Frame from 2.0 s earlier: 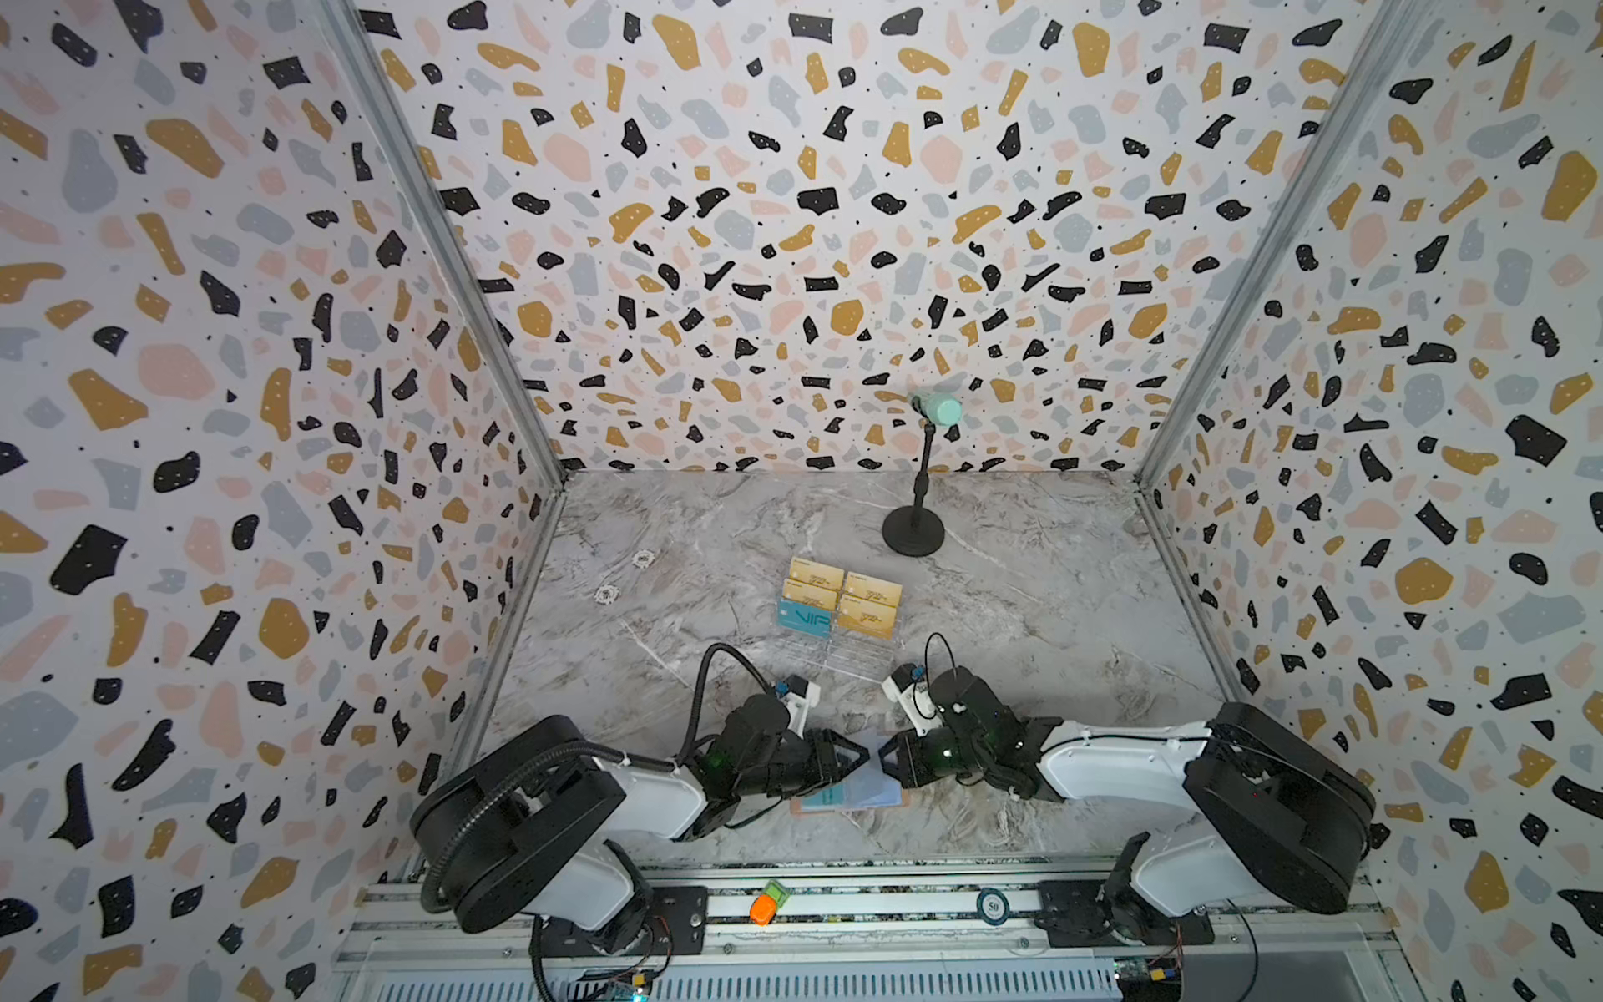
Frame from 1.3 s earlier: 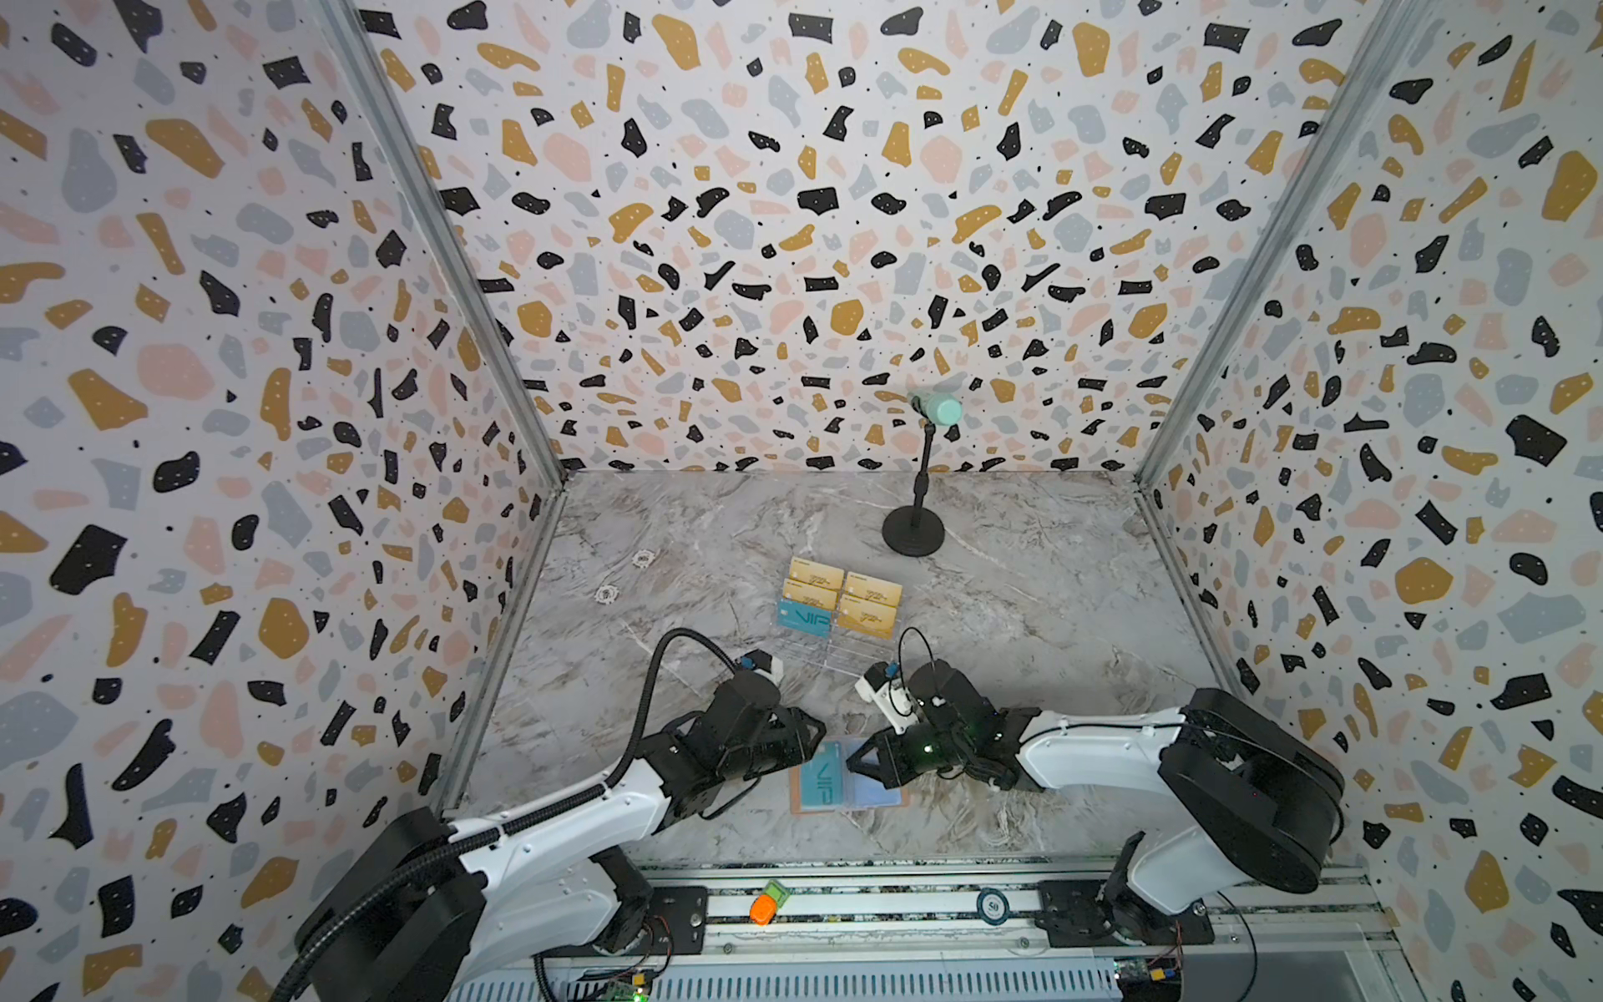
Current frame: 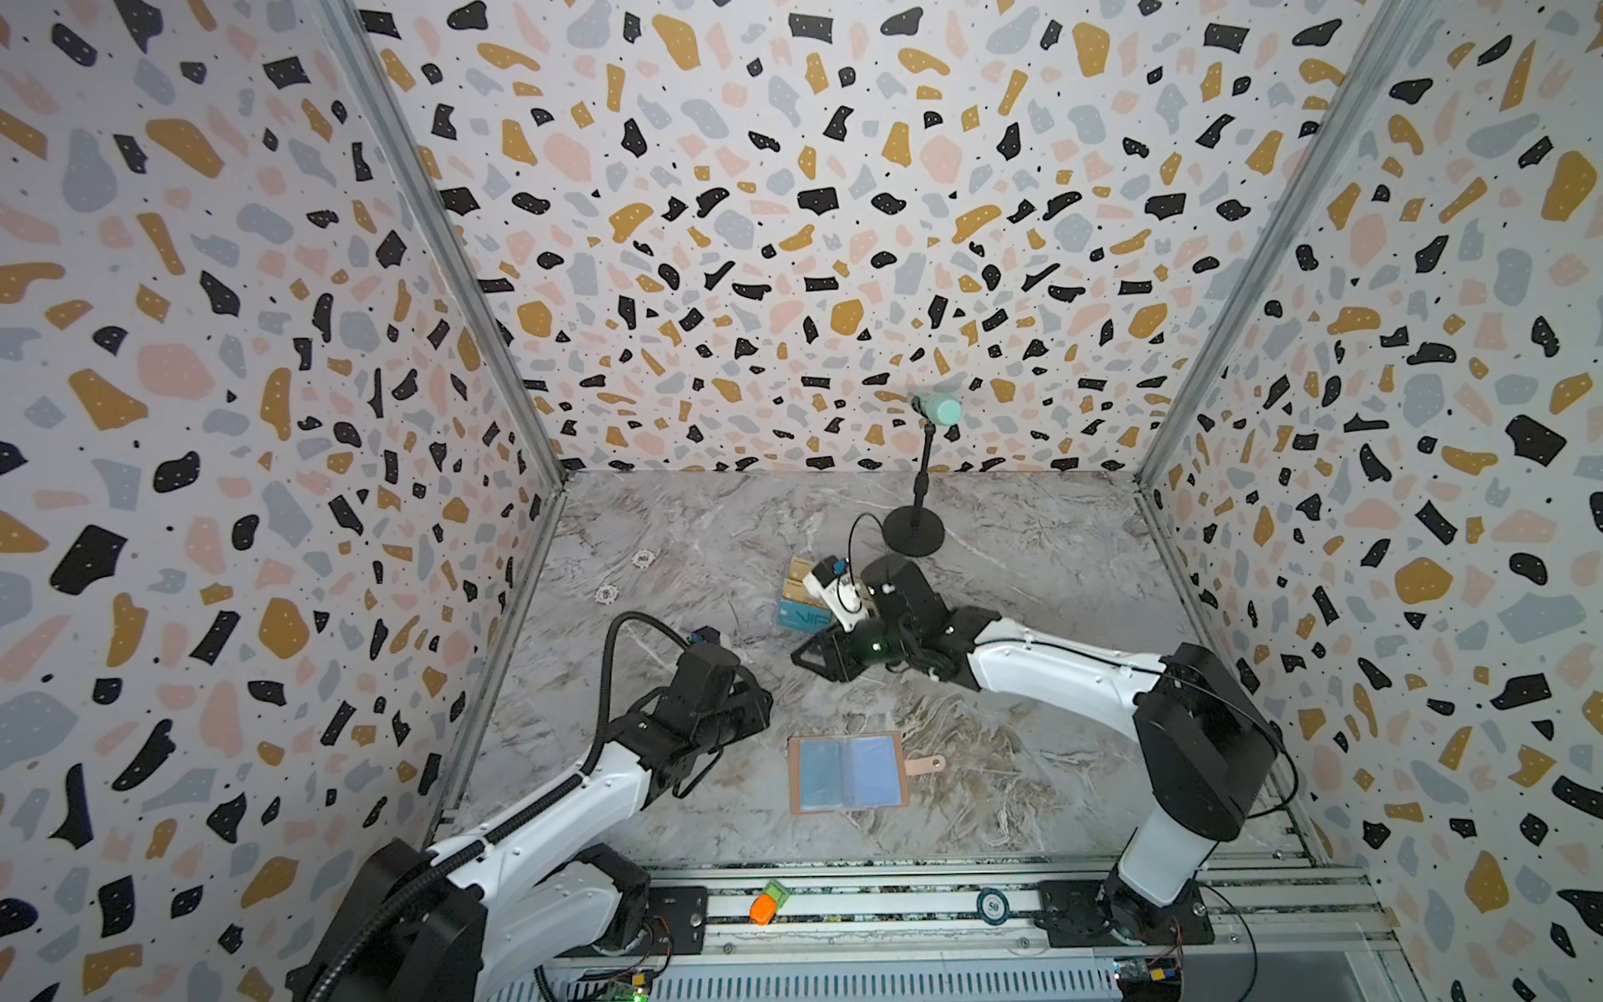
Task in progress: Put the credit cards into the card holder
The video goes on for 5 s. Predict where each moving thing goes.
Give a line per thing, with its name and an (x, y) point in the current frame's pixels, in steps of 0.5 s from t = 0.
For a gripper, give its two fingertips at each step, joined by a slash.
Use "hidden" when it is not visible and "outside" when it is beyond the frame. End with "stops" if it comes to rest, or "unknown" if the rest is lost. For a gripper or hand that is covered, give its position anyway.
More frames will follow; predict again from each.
teal credit card: (804, 619) (804, 619) (804, 619) (804, 619) (804, 619) (804, 619) (804, 619) (804, 618) (801, 614) (804, 596) (844, 705)
robot's right gripper: (794, 656)/(807, 647) (775, 602)/(790, 587) (780, 603)/(790, 592) (788, 605)/(797, 594) (792, 609)/(796, 604) (791, 610)/(794, 607) (792, 612)/(793, 610) (792, 616)/(792, 615) (793, 608)/(793, 608) (801, 592)/(801, 592) (852, 706)/(852, 706)

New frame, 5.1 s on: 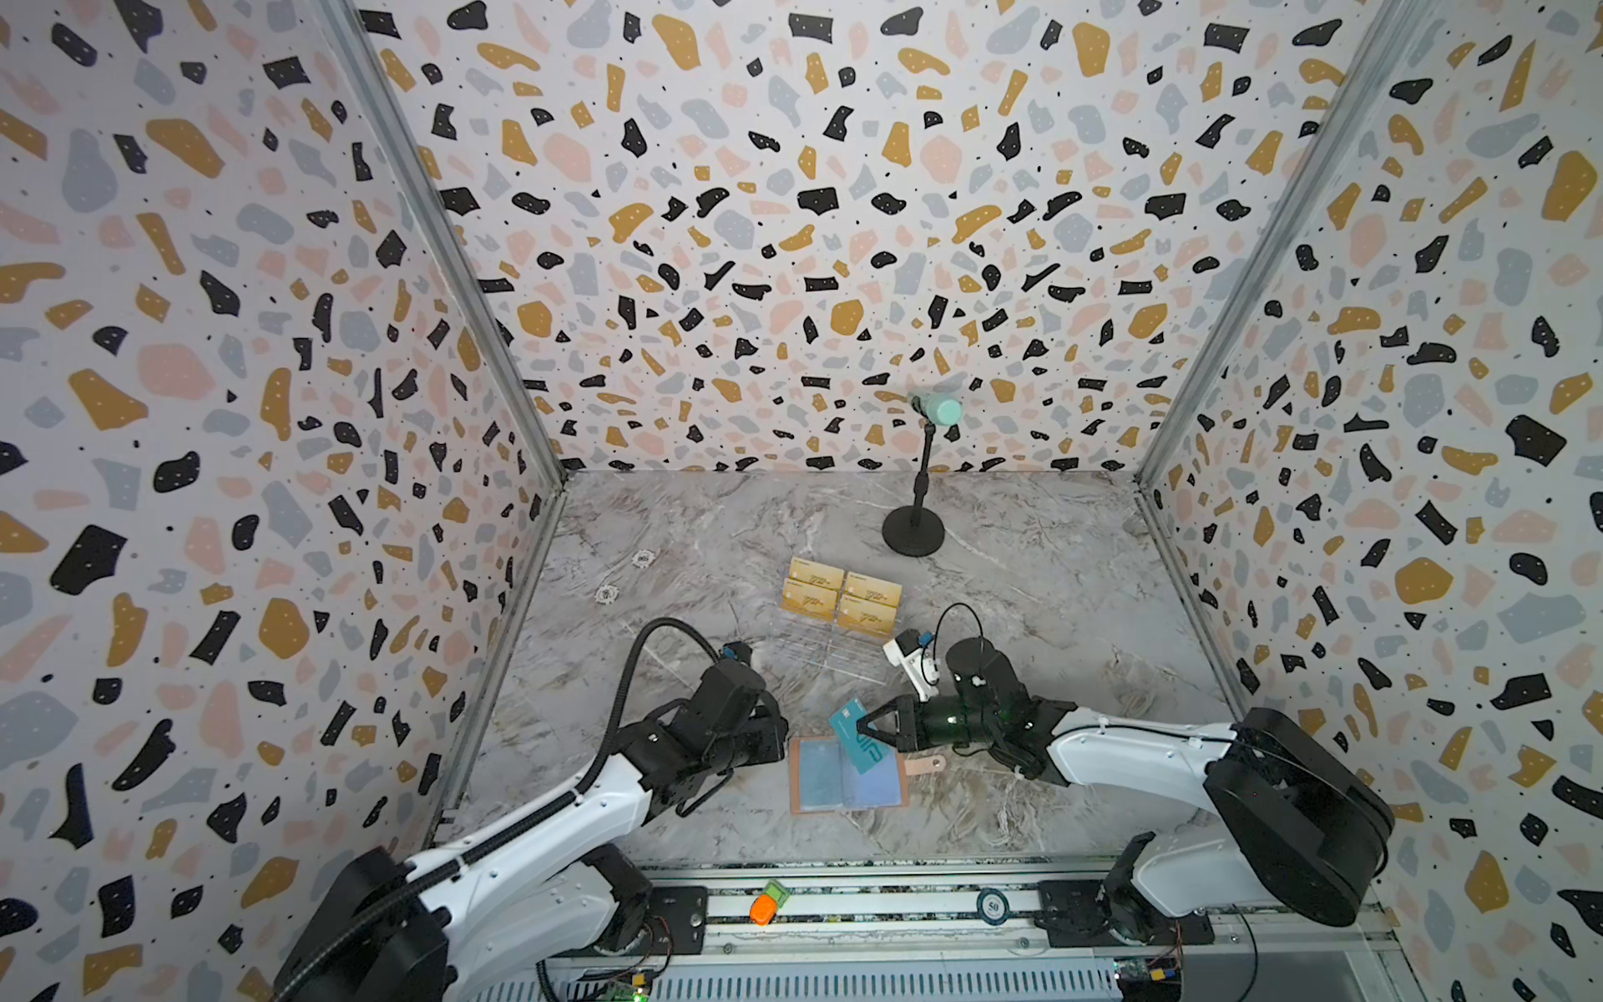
teal credit card: (854, 734) (862, 756) (863, 766) stops
robot's left gripper: (774, 727)/(786, 725) (807, 745)/(810, 745) (805, 754)/(805, 754) (804, 758)/(804, 758) (803, 758)/(803, 758) (800, 763)/(800, 763) stops
robot's right gripper: (860, 726)/(860, 726) (869, 756)/(870, 756) (867, 758)/(868, 758) (868, 762)/(868, 762) stops

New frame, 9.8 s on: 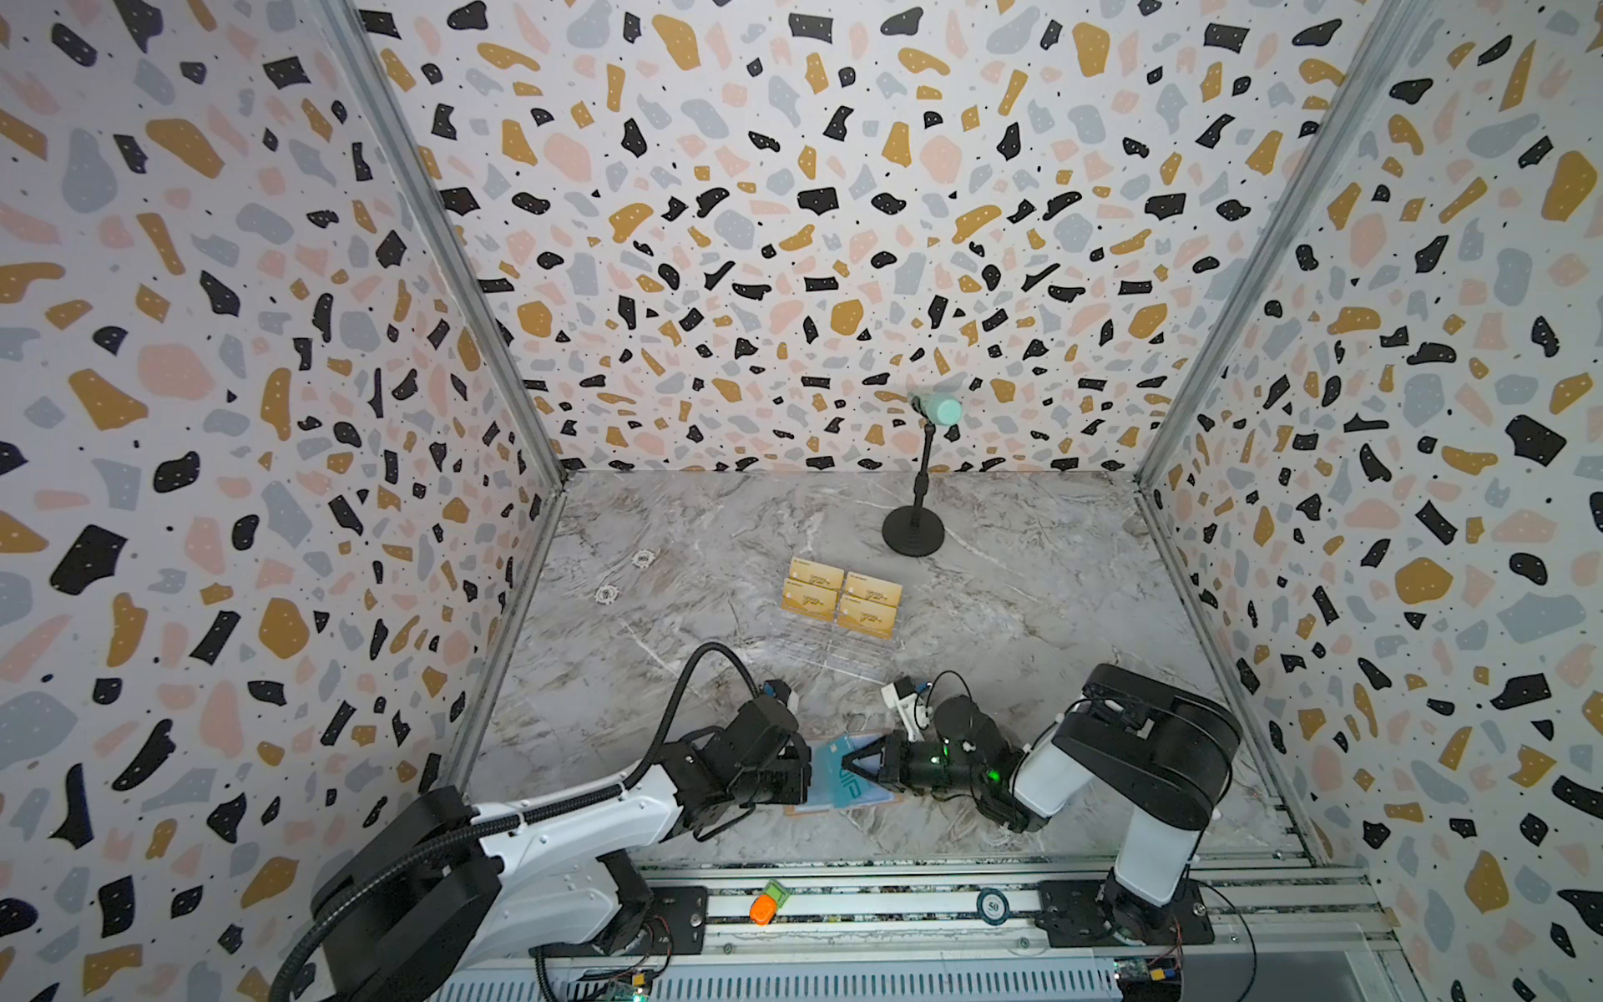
robot's left gripper: (809, 773)/(809, 773) (806, 781)/(806, 781) (806, 781)/(806, 781) (806, 782)/(806, 782) (806, 782)/(806, 782) (806, 782)/(806, 782) (804, 783)/(804, 783) (802, 782)/(802, 782) (792, 773)/(801, 772) (772, 772)/(793, 768) (785, 767)/(810, 763)

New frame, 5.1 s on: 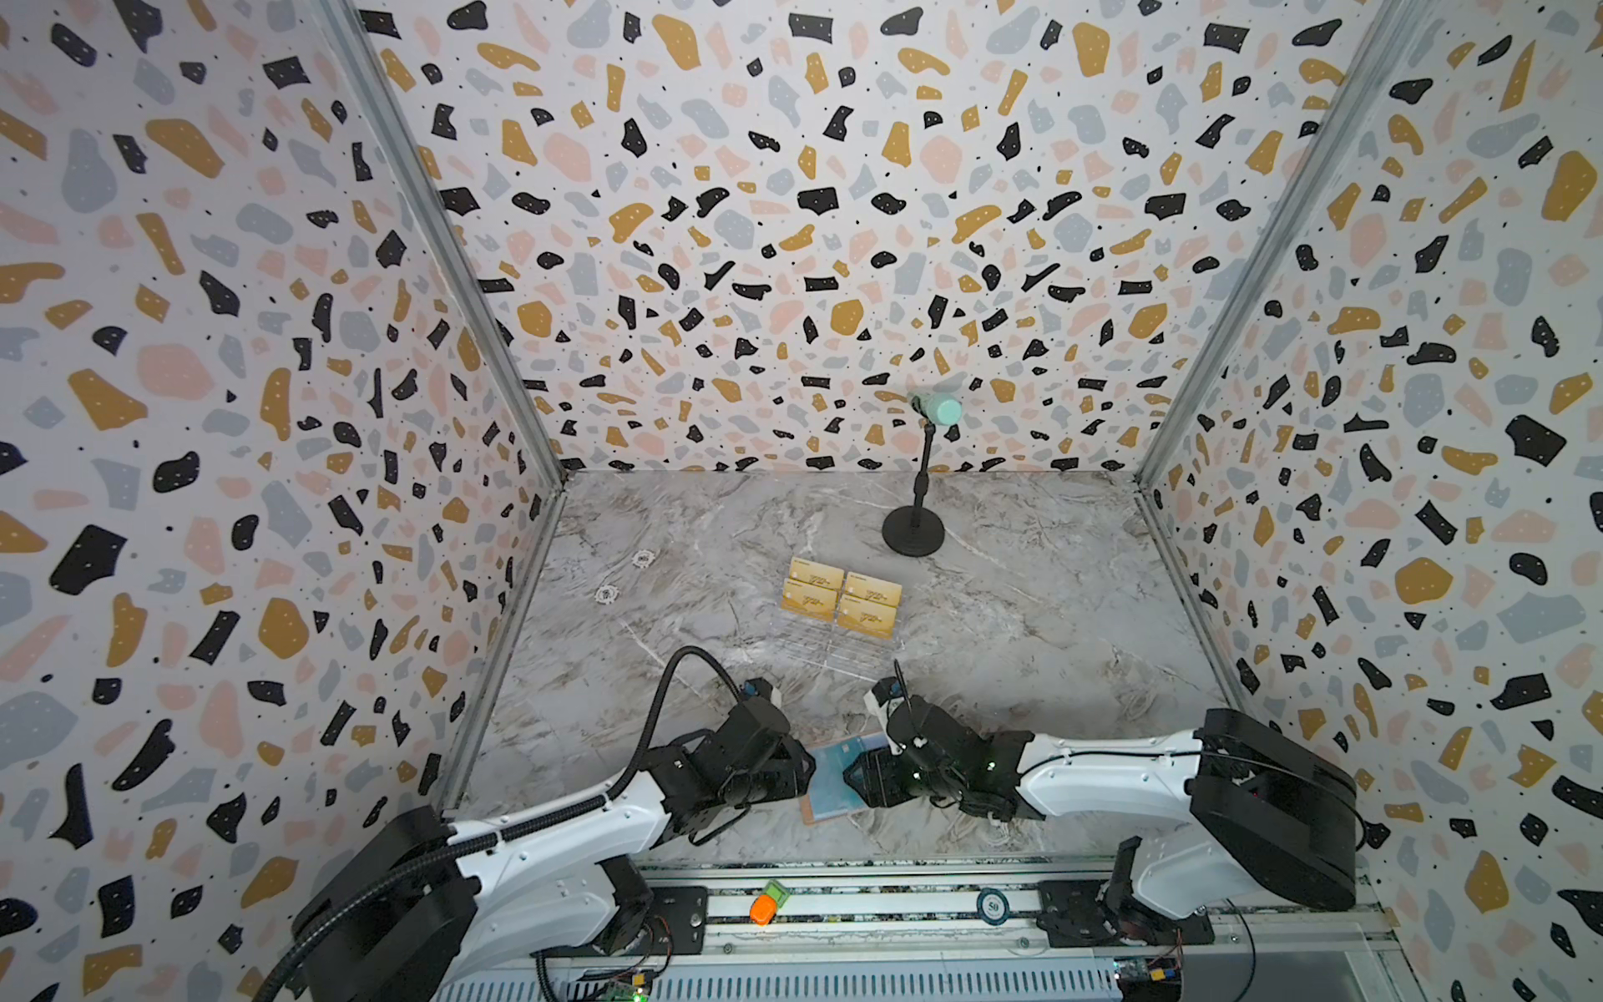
robot's left gripper: (787, 768)/(813, 764) (794, 771)/(820, 766) (796, 774)/(821, 770) (793, 770)/(817, 766) (774, 773)/(799, 769) (786, 734)/(809, 732) (840, 749)/(859, 748) (847, 775)/(864, 773) (853, 774)/(870, 772) stops
robot's right gripper: (845, 774)/(873, 766) (839, 784)/(865, 777) (822, 791)/(846, 784) (809, 792)/(831, 785) (808, 784)/(829, 776) (849, 740)/(869, 732) (869, 760)/(880, 756) stops

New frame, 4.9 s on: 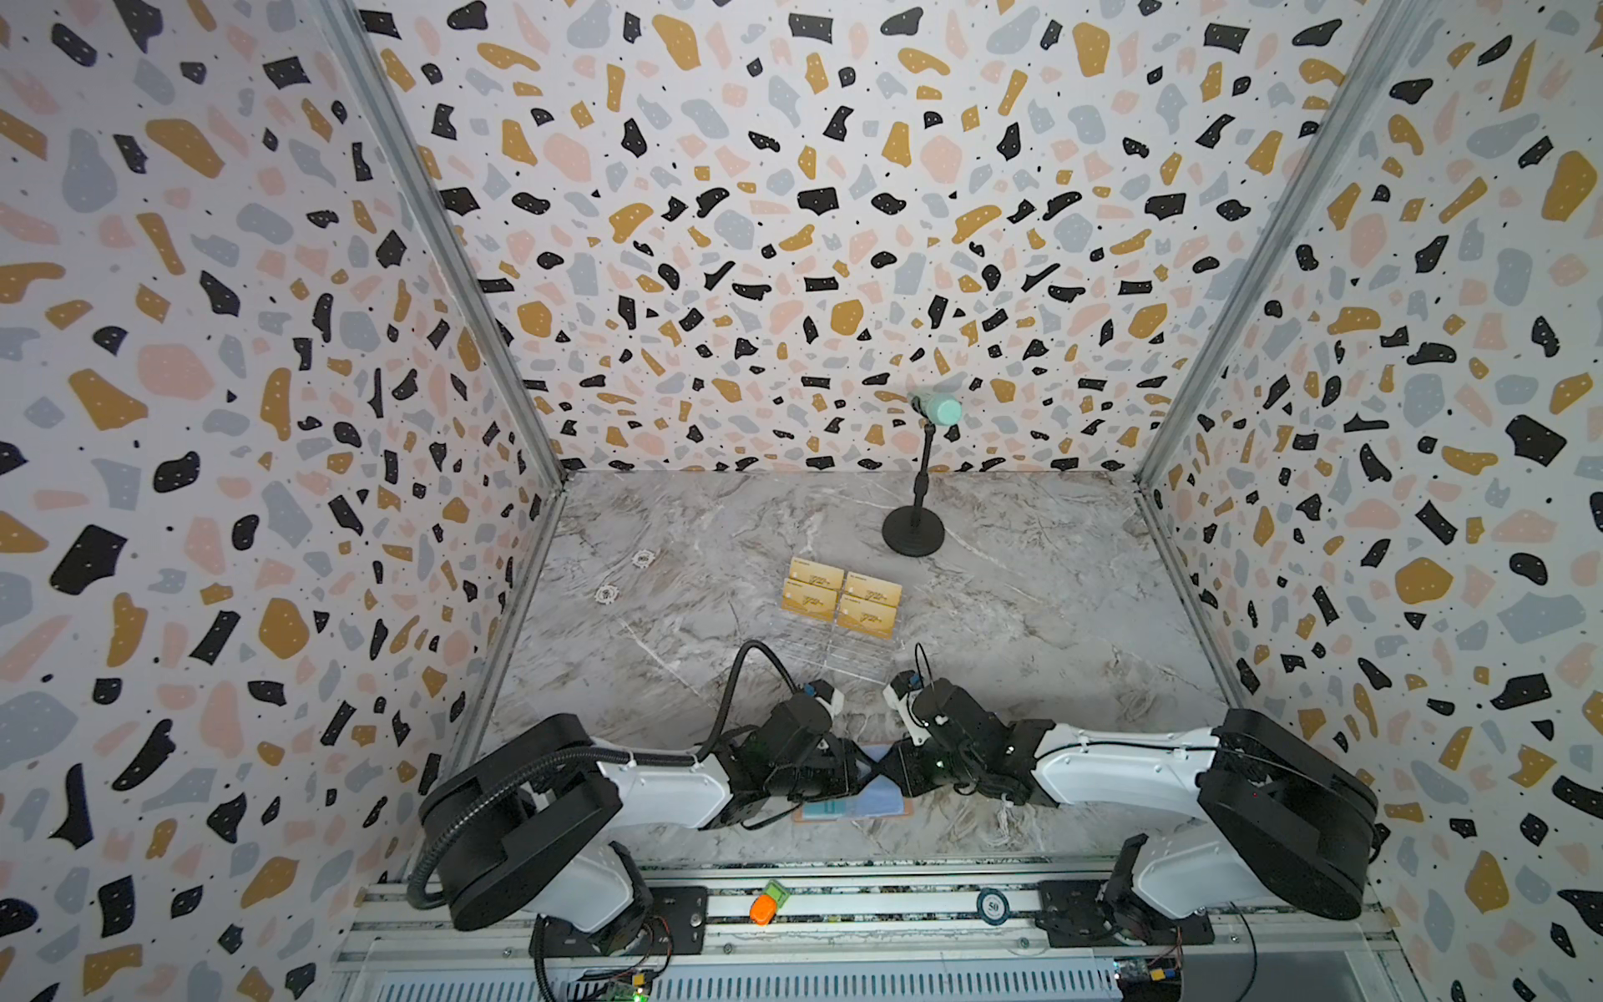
robot's left gripper: (861, 775)/(878, 772) (861, 777)/(868, 774) (859, 777)/(859, 777) (856, 776)/(856, 776) (854, 777)/(860, 775) (839, 762)/(860, 756) (816, 747)/(828, 742) (780, 742)/(798, 734) (766, 747)/(784, 741) (747, 717)/(768, 712) (746, 722)/(767, 717)
robot's right gripper: (877, 768)/(883, 765) (882, 770)/(889, 768) (891, 766)/(898, 765) (886, 773)/(892, 771) (863, 779)/(869, 776) (861, 781)/(867, 777) (848, 784)/(854, 781) (833, 787)/(839, 784) (826, 767)/(833, 763) (821, 605)/(836, 593) (845, 604)/(857, 594)

